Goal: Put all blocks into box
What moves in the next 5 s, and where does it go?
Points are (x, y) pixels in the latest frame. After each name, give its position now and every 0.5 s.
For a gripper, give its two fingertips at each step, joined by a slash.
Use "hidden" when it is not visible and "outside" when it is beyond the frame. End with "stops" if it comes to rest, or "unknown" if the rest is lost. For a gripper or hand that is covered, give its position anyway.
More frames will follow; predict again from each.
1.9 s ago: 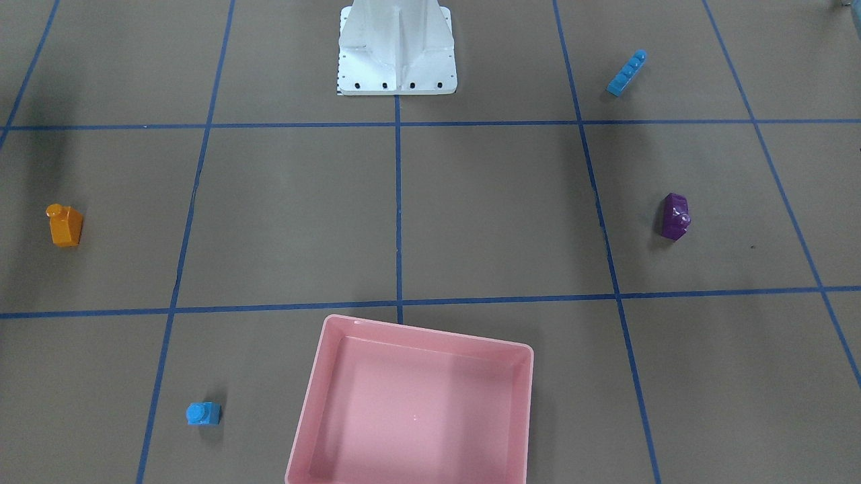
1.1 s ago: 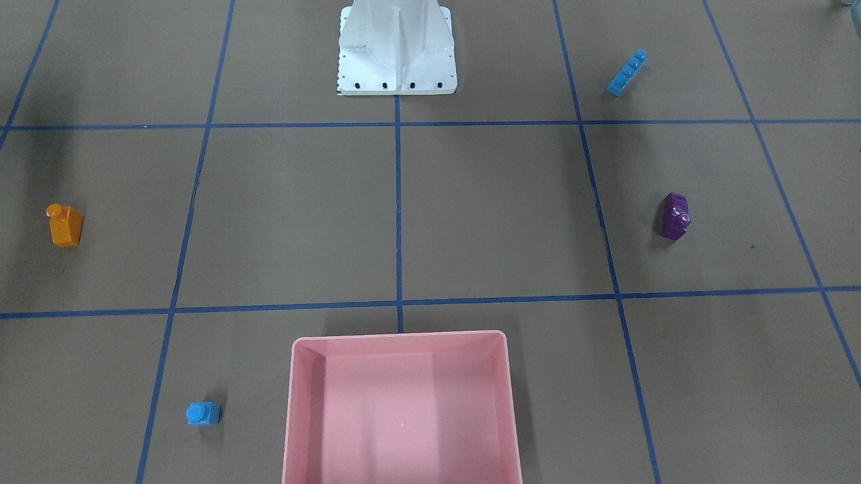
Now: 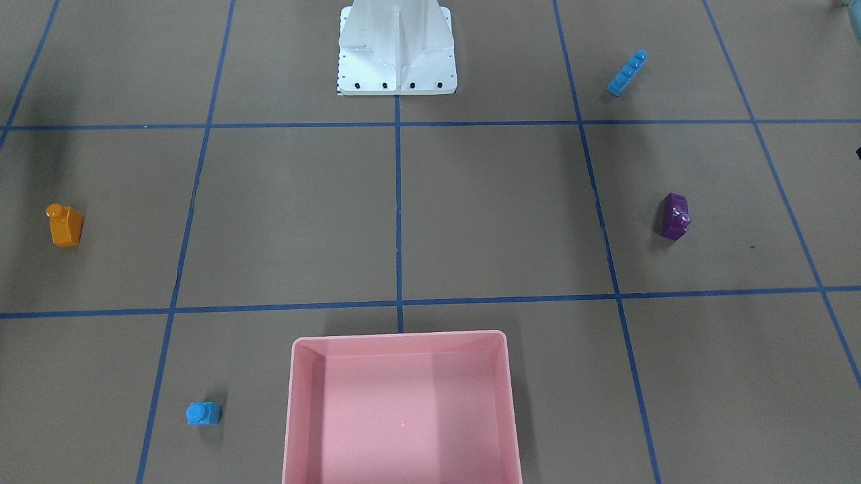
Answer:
purple block: (675, 216) (675, 216) (675, 216) (675, 216) (679, 220) (623, 226) (558, 232) (504, 269) (455, 317) (433, 369) (429, 392)
orange block: (65, 226) (65, 226) (65, 226) (65, 226) (65, 226) (65, 226) (65, 226) (65, 226) (67, 226) (79, 231) (119, 257)
robot's left gripper: outside/(860, 159) (830, 188)/(779, 175) (736, 211)/(690, 197) (710, 221)/(667, 206) (691, 227)/(669, 218) (632, 226)/(617, 221) (563, 237)/(546, 234) (506, 273)/(487, 273) (457, 321)/(435, 323) (444, 362)/(421, 365) (484, 324)/(430, 326)
robot's right gripper: outside outside outside outside outside (28, 216)/outside (62, 224)/(9, 233) (75, 222)/(24, 229) (85, 219)/(41, 226) (85, 224)/(66, 228) (157, 272)/(137, 275)

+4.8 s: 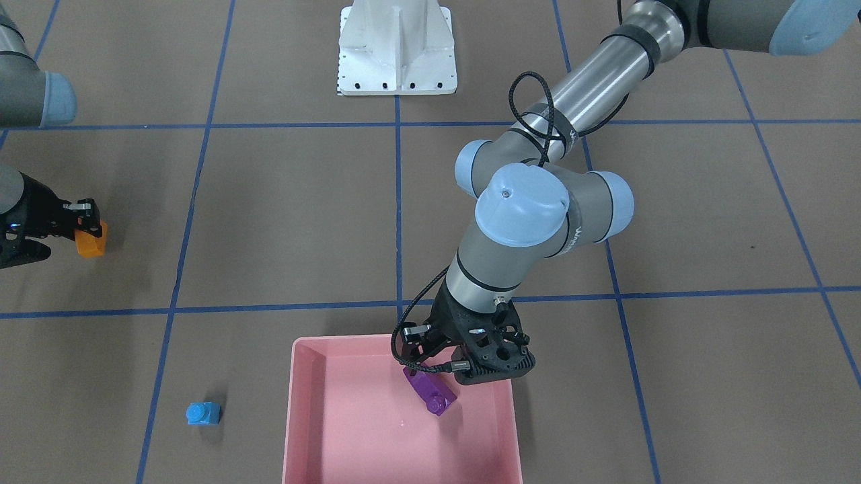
orange block: (90, 237) (166, 290) (345, 407) (338, 406) (330, 405) stops
long blue block: hidden hidden (627, 73) (627, 73) (627, 73) (627, 73) (627, 73) (620, 72) (613, 72) (590, 83) (550, 108)
robot's left gripper: (456, 353)/(411, 357) (550, 269)/(504, 268) (628, 201)/(587, 200) (651, 153)/(609, 146) (641, 113)/(601, 104) (642, 86)/(606, 74) (648, 82)/(613, 72) (638, 80)/(608, 70) (622, 78)/(609, 74) (602, 84)/(588, 79) (554, 109)/(538, 104)
robot's right gripper: (120, 247)/(100, 251) (237, 327)/(215, 327) (364, 401)/(343, 394) (406, 394)/(369, 382) (403, 388)/(347, 372) (382, 394)/(325, 376) (163, 333)/(117, 324) (50, 226)/(7, 226) outside outside outside

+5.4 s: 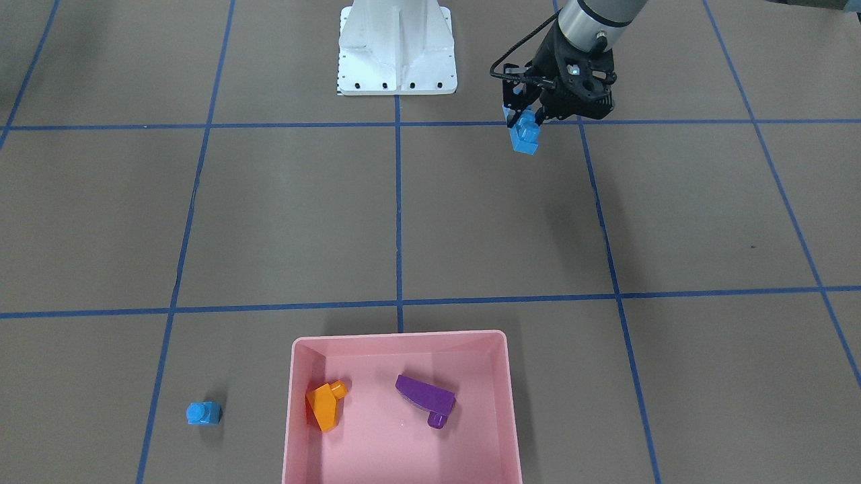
long blue block: (522, 125) (496, 194) (469, 262) (468, 312) (472, 358) (477, 400) (484, 435) stops
green block: hidden hidden hidden hidden hidden hidden (1, 169) (99, 257) (200, 346) (273, 360) (345, 374)
robot's left gripper: (530, 128)/(511, 124) (492, 209)/(470, 207) (475, 263)/(452, 263) (466, 293)/(443, 294) (478, 375)/(454, 379) (499, 416)/(475, 422) (490, 400)/(433, 410) (500, 371)/(434, 380) (631, 334)/(564, 337) (792, 274)/(723, 267) (858, 225)/(793, 218)
robot's right gripper: outside outside outside outside outside outside outside (52, 262)/(35, 266) (216, 340)/(193, 340) (354, 374)/(332, 370) (382, 371)/(360, 367)

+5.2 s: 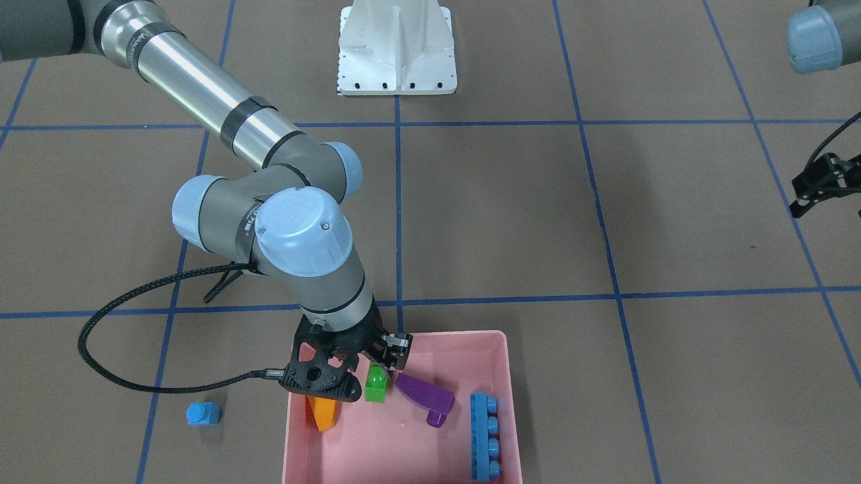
small blue block: (203, 414) (203, 414) (203, 414) (203, 414) (203, 414) (203, 414) (219, 429) (241, 449) (279, 440) (320, 426) (362, 412)
robot's left gripper: outside/(799, 206) outside/(802, 176) (855, 161)/(798, 153) (853, 155)/(797, 147) (852, 151)/(795, 142) (852, 150)/(795, 141) (852, 150)/(795, 141) (853, 151)/(796, 142) outside/(813, 138) outside/(833, 127) outside/(851, 116)
robot's right gripper: (387, 372)/(346, 367) (276, 385)/(213, 379) (224, 376)/(167, 375) (233, 391)/(179, 394) (241, 400)/(185, 405) (233, 408)/(187, 412) (208, 429)/(185, 431) (240, 462)/(211, 462) (374, 417)/(345, 415) (354, 348)/(289, 343) (165, 254)/(95, 253)

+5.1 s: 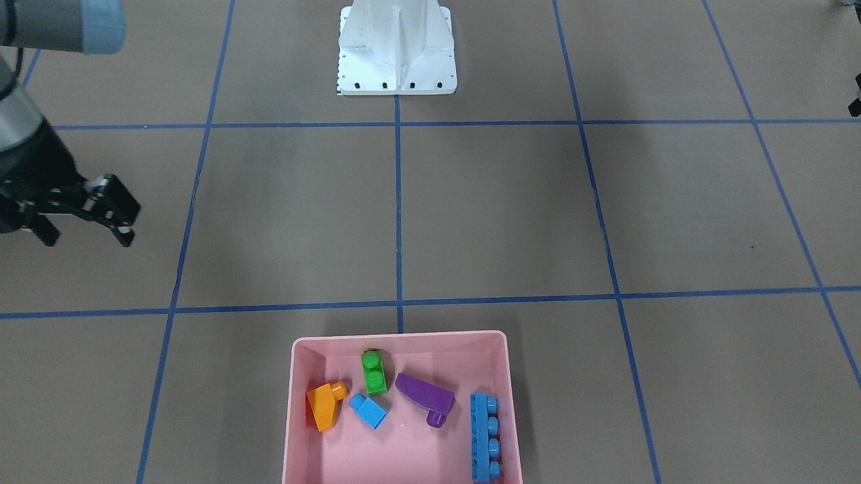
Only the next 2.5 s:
robot's left gripper: outside/(853, 115) outside/(857, 111) outside outside stops
robot's right gripper: (126, 242)/(55, 242) outside outside outside outside outside

